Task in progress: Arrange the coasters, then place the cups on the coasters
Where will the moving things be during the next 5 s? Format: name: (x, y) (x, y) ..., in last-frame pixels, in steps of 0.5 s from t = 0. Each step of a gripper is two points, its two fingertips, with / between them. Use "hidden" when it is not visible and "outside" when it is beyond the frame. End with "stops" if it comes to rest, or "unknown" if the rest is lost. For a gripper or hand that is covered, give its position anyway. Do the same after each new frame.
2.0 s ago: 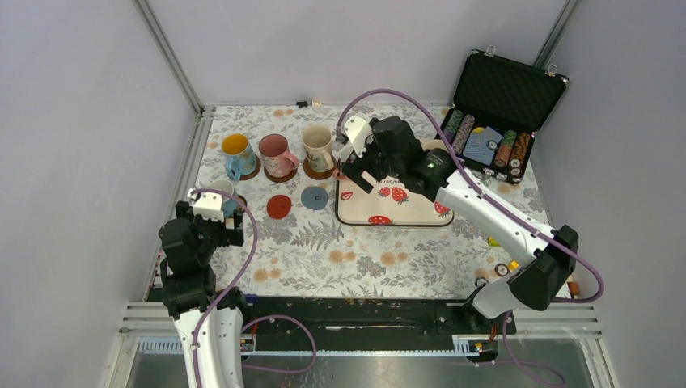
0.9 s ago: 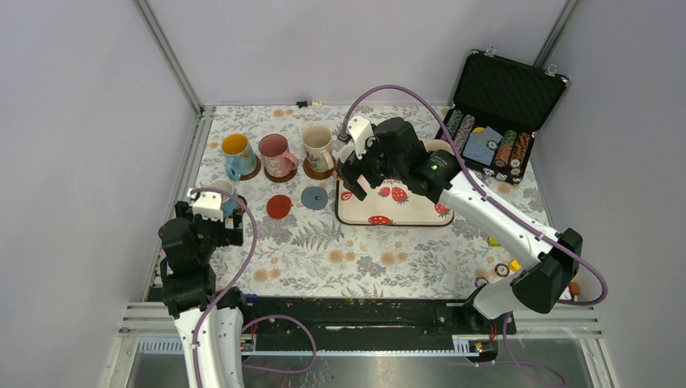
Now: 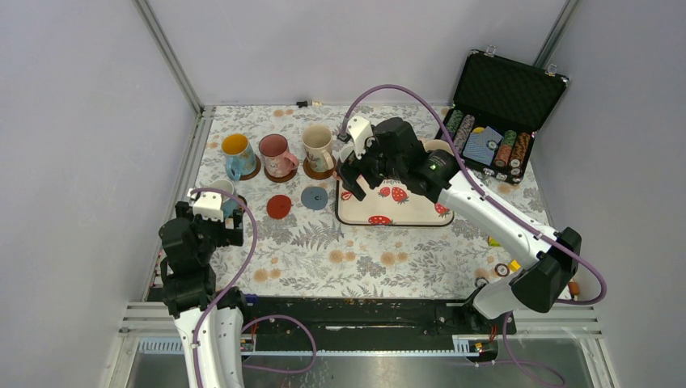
robot's right gripper: (344, 185)/(363, 160) (343, 185)/(363, 159) (341, 194)/(359, 170) (341, 194)/(359, 170) (345, 190)/(365, 166) (340, 168)/(366, 150) (338, 159)/(362, 144) (339, 157)/(363, 141) (349, 165)/(373, 149) (357, 162)/(382, 146) (358, 169)/(384, 154)

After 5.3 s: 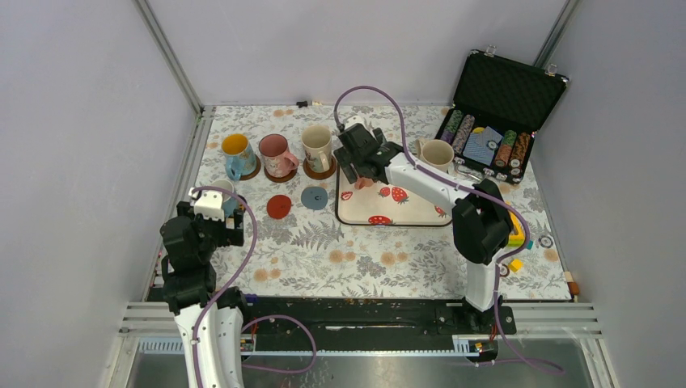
small pink cup with white interior: (361, 175) (361, 175) (363, 175) (364, 176) (364, 176) hidden hidden hidden (342, 156) (292, 180) (275, 195)
robot's right gripper: (356, 172)/(382, 158) (359, 175)/(384, 159) (369, 178)/(393, 161) (368, 179)/(390, 164) (359, 192)/(380, 179) (358, 189)/(380, 176) (358, 185)/(375, 175) (366, 178)/(369, 177) (360, 164)/(363, 162) (302, 193)/(305, 190) (291, 201)/(293, 198)

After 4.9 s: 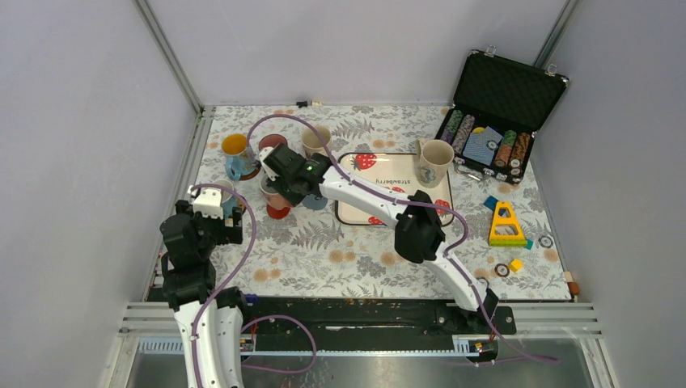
large cream mug with blue motif: (434, 162) (434, 162) (434, 162) (434, 162) (434, 162) (434, 162) (432, 164) (431, 166) (431, 170) (432, 173) (432, 179)
robot's right gripper: (290, 199)/(293, 196) (292, 205)/(294, 202) (290, 205)/(292, 202) (292, 214)/(306, 192) (392, 158)/(423, 138) (408, 170)/(434, 153) (390, 134)/(414, 115) (398, 143)/(420, 125) (403, 157)/(424, 139) (398, 176)/(418, 160) (398, 194)/(417, 175)

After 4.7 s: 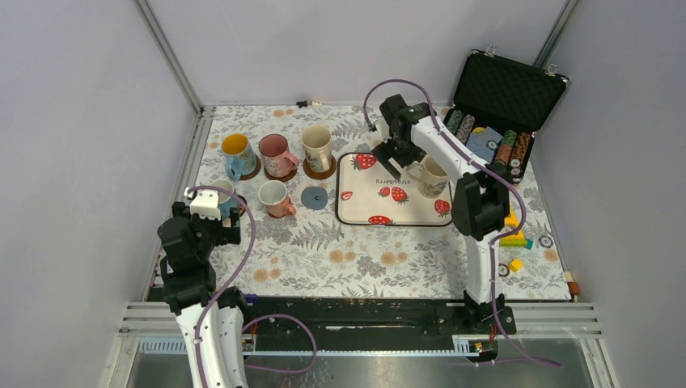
large cream mug with blue motif: (432, 175) (433, 183) (437, 189) (437, 190) hidden hidden (423, 183) stops
robot's right gripper: (398, 179)/(418, 161) (399, 204)/(418, 184) (411, 210)/(429, 189) (411, 205)/(431, 184) (422, 201)/(451, 186) (422, 205)/(450, 193) (429, 198)/(435, 196) stops

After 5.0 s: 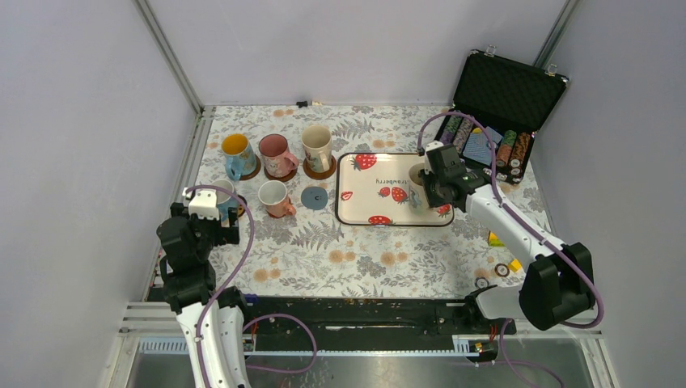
large cream mug with blue motif: (422, 188) (422, 190) (416, 198) (408, 185) (404, 180) (405, 185) (402, 185) (387, 178) (371, 180) (356, 188) (346, 194)
robot's right gripper: (430, 199)/(436, 197) (430, 199)/(437, 197) (425, 200)/(431, 198) (411, 186)/(417, 183) (413, 186)/(418, 183) (412, 203)/(425, 195) (413, 204)/(419, 200) (408, 192)/(413, 189) (391, 198)/(396, 195) (373, 210)/(377, 206) (365, 210)/(368, 205)

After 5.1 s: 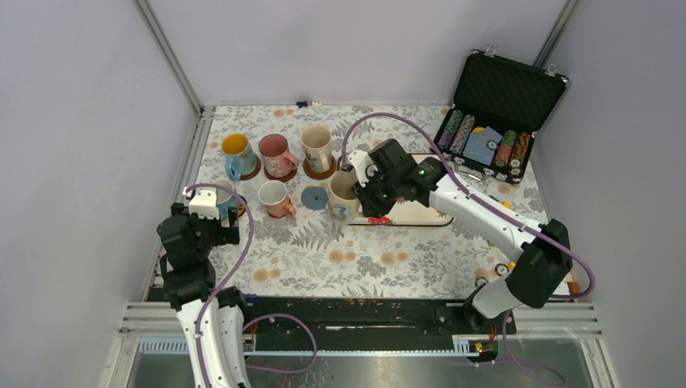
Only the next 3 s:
large cream mug with blue motif: (344, 196) (345, 207) (340, 207) (321, 193) (313, 190) (310, 186) (313, 183)
robot's right gripper: (364, 214)/(367, 210) (367, 224)/(370, 219) (362, 223)/(365, 218) (343, 207)/(346, 202) (333, 199)/(336, 194) (329, 200)/(334, 193) (364, 189)/(386, 159)

